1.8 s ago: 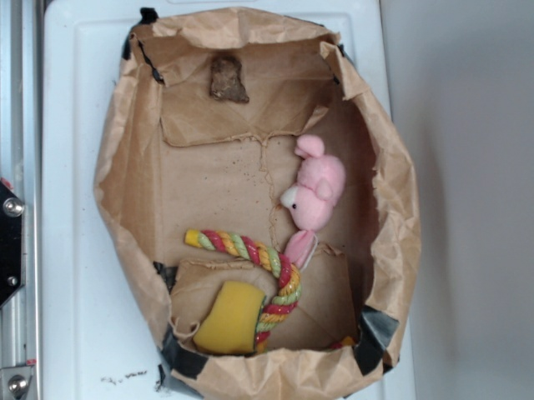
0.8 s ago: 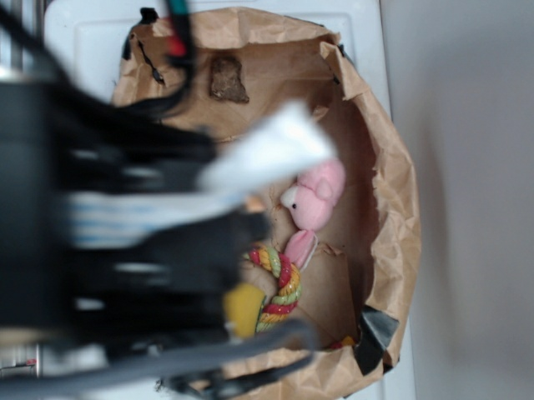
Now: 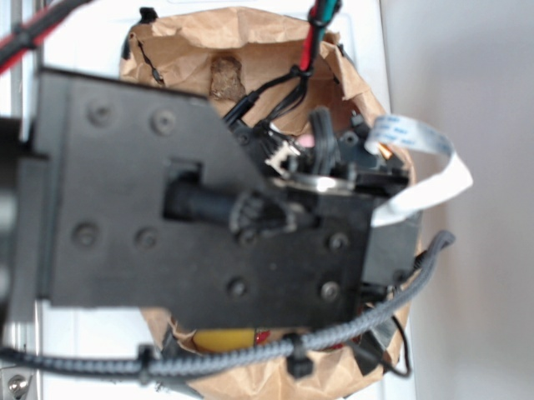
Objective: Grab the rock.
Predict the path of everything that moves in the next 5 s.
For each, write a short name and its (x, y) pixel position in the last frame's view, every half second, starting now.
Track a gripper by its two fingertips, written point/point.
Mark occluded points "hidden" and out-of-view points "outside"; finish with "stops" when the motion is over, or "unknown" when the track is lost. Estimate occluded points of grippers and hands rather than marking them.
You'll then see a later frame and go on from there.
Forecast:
pink plush bunny: (315, 194) (315, 194) (319, 193) (330, 190) (334, 179) (337, 174) (335, 166) (335, 124) (337, 109) (337, 110) (336, 115)
black robot gripper: (271, 196)/(346, 217) (219, 204)/(294, 224) (204, 207)/(280, 224) (236, 203)/(312, 210) (229, 196)/(309, 196) (240, 185)/(316, 185) (236, 169)/(311, 169) (231, 103)/(306, 103) (238, 75)/(313, 79) (229, 78)/(304, 83) (205, 114)/(278, 121)

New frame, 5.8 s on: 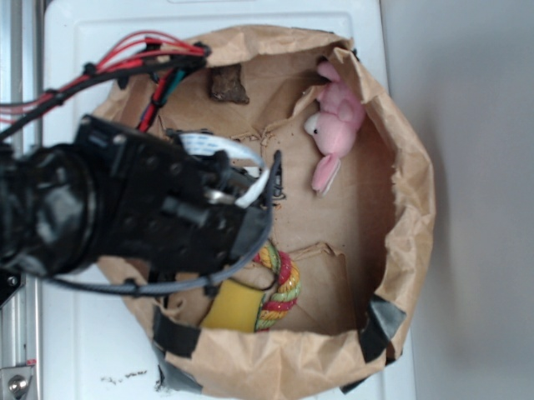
black robot gripper: (167, 171)/(238, 183) (183, 127)/(253, 136) (197, 99)/(268, 107) (210, 96)/(281, 105) (213, 96)/(284, 104) (184, 80)/(259, 88) (167, 83)/(242, 92) (184, 76)/(256, 88) (197, 71)/(265, 86) (201, 71)/(260, 87) (209, 74)/(248, 86)

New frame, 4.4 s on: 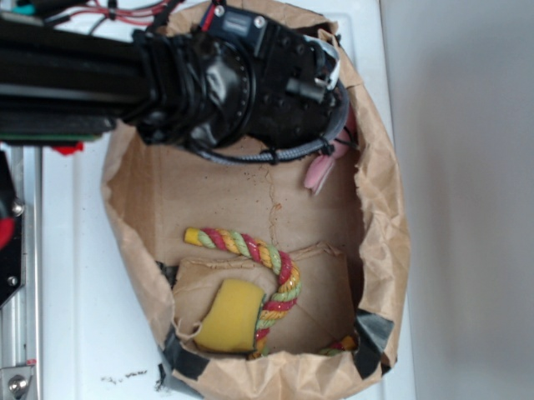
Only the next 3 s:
black robot gripper: (199, 71)/(263, 88) (208, 74)/(249, 86) (196, 83)/(231, 96) (175, 106)/(210, 120) (217, 128)/(252, 144) (240, 153)/(280, 168) (232, 104)/(275, 119)

